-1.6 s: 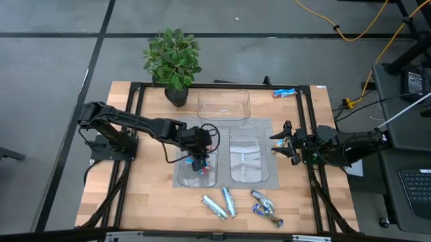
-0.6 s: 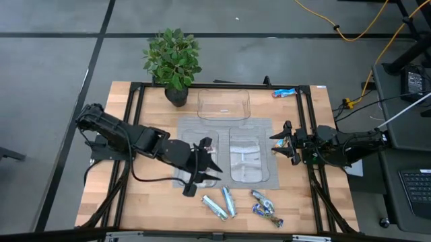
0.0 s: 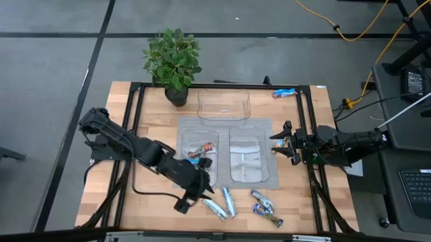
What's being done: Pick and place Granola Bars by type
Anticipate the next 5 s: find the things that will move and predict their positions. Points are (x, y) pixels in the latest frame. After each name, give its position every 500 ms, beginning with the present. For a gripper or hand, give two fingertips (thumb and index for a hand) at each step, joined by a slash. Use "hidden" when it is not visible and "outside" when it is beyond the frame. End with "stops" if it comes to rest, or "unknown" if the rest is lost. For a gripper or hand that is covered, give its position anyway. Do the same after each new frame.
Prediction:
silver granola bar: (215, 208) (215, 208) (215, 208) (215, 208) (215, 208) (215, 208) (215, 208) (215, 208) (218, 209) (234, 212) (234, 194)
robot's left gripper: (214, 194)/(212, 198) (211, 207)/(208, 210) (212, 205)/(207, 211) (216, 200)/(208, 208) (213, 202)/(205, 210) (211, 199)/(203, 206) (214, 198)/(206, 204) (216, 199)/(210, 205) (216, 202)/(214, 203) (230, 204)/(229, 205) (230, 185)/(229, 186)

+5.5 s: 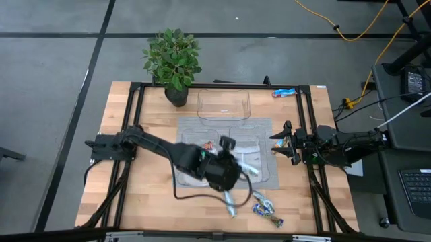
silver granola bar: (243, 166) (236, 122) (230, 105) (224, 87) (222, 80) (225, 90) (228, 101) (225, 108) (223, 109) stops
robot's left gripper: (236, 160)/(236, 161) (227, 121)/(227, 122) (215, 95)/(215, 96) (208, 79)/(209, 79) (216, 79)/(216, 80) (222, 88)/(222, 89) (223, 99)/(223, 100) (222, 105)/(222, 105) (223, 105)/(223, 107) (225, 108)/(224, 114) (238, 120)/(238, 125)

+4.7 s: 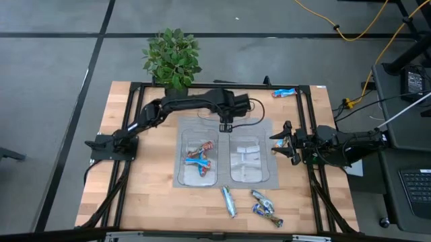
robot's left gripper: (229, 112)/(228, 117) (241, 129)/(241, 133) (243, 152)/(242, 157) (238, 176)/(237, 181) (227, 201)/(222, 208) (229, 201)/(223, 212) (236, 197)/(229, 207) (237, 201)/(229, 208) (236, 204)/(229, 210) (235, 203)/(228, 210) (232, 206)/(230, 209)

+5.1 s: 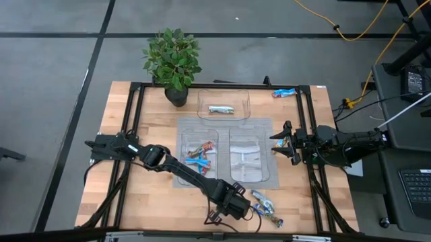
silver and blue granola bar: hidden hidden hidden (255, 198) (262, 172) (258, 132) (247, 99) (236, 80) (225, 73) (225, 86) (229, 103)
robot's left gripper: (232, 207)/(230, 209) (231, 210)/(231, 211) (241, 210)/(241, 210) (253, 195)/(253, 195) (261, 173)/(261, 173) (262, 133)/(262, 134) (244, 93)/(244, 93) (237, 81)/(237, 81) (225, 71)/(225, 71) (229, 87)/(229, 87) (233, 104)/(233, 104)

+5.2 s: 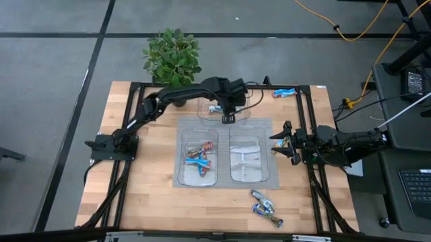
blue office chair: hidden hidden hidden hidden hidden hidden hidden hidden (20, 12) (39, 16) (70, 22)
robot's left gripper: (233, 110)/(233, 110) (231, 114)/(231, 114) (231, 113)/(231, 116) (236, 117)/(237, 123) (237, 125)/(236, 132) (194, 103)/(194, 110) (166, 114)/(166, 118) (161, 129)/(160, 132) (170, 133)/(170, 134) stops
robot's right gripper: (272, 148)/(270, 138) (272, 148)/(270, 138) (272, 148)/(270, 138) (272, 148)/(270, 138) (272, 148)/(270, 138) (272, 148)/(270, 138) (272, 148)/(270, 138) (272, 148)/(270, 138) (271, 147)/(270, 136) (274, 144)/(272, 134) (287, 134)/(285, 122)

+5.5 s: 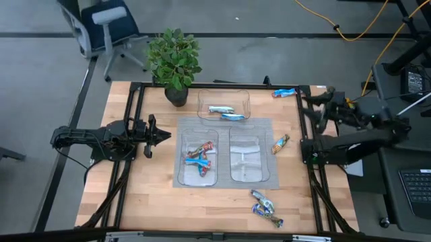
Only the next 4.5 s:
blue office chair: (101, 28) (88, 39) (69, 53) (49, 95) (29, 154) (20, 207) hidden hidden hidden hidden
human hand: outside outside (89, 13)/(97, 21) (73, 43)/(81, 49) (47, 92)/(56, 96) (17, 152)/(27, 159) outside outside outside outside
robot's right gripper: (297, 108)/(301, 98) (292, 112)/(294, 102) (279, 117)/(280, 105) (275, 107)/(280, 97) (280, 93)/(288, 83) (274, 94)/(284, 84) (282, 120)/(294, 113) (280, 136)/(292, 131) (279, 141)/(290, 136) (282, 142)/(286, 140)

